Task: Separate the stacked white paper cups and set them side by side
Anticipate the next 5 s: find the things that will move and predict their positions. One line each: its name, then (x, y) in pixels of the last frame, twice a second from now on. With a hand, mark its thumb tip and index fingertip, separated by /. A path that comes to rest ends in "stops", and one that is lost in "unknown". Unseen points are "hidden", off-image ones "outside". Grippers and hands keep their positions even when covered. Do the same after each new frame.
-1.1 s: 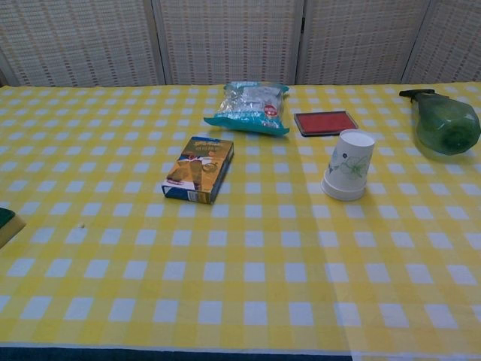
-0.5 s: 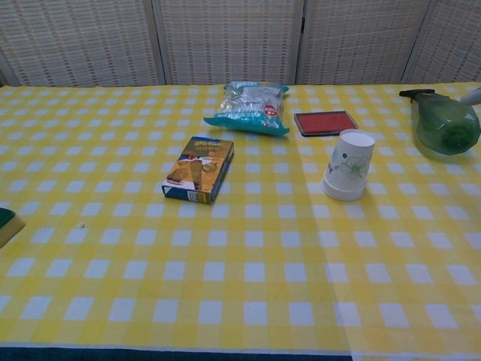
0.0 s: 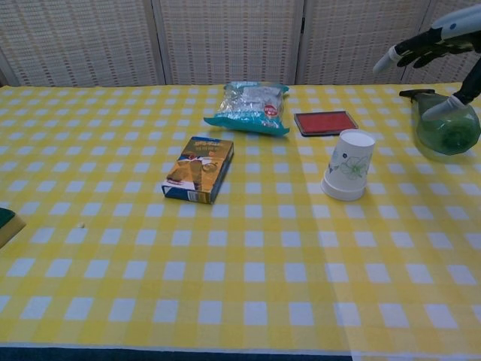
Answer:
white paper cup with green flower print: (349, 161) (349, 161) (349, 161) (349, 161) (350, 150) (351, 129) (337, 106) (303, 128) (289, 156) (290, 168) (291, 173)
five-fingered robot hand: (423, 117)/(374, 72) (382, 131)/(339, 95) (375, 148)/(336, 117) (366, 154)/(337, 132) (366, 140)/(342, 124) (369, 116)/(345, 100) (356, 90)/(331, 73) (319, 114)/(296, 98) (300, 145)/(281, 129) (298, 157)/(282, 142) (303, 159)/(279, 133)

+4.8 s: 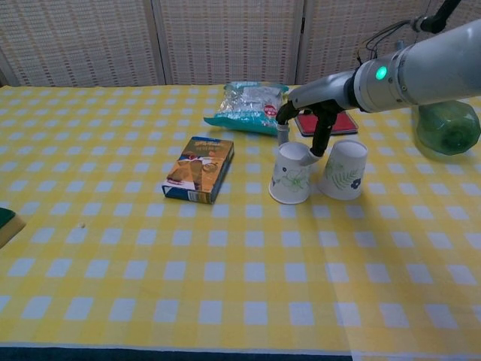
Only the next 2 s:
five-fingered robot hand: (300, 163)/(283, 148) (310, 150)/(270, 102) (411, 123)/(357, 51) outside outside

